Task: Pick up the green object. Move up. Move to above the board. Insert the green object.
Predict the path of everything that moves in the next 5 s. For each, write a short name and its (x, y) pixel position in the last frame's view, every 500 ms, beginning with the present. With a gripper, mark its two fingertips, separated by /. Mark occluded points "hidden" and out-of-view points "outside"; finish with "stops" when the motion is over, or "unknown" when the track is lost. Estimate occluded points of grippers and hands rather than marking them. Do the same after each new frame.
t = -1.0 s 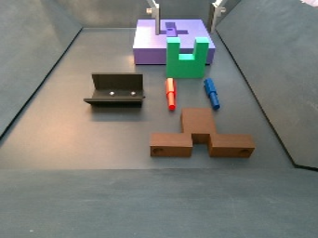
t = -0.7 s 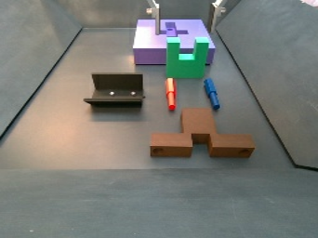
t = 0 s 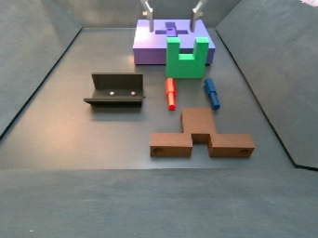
green U-shaped block: (187, 58) (187, 58) (187, 58) (186, 59) (186, 58) (186, 57) (189, 35) (192, 13) hidden hidden hidden
gripper: (151, 29)/(189, 30) (150, 32)/(184, 33) (153, 46)/(185, 47) (164, 52)/(178, 52) (164, 51)/(178, 51) (163, 50)/(177, 50) (163, 50)/(178, 50) (163, 20)/(179, 21) outside outside outside

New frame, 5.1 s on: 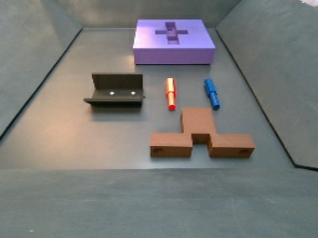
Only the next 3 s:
green U-shaped block: hidden hidden hidden (172, 9) (170, 15) (171, 14) (173, 18)
gripper: outside outside outside (152, 1)/(165, 1) (151, 8)/(163, 8) (152, 8)/(164, 8) (154, 13)/(166, 13)

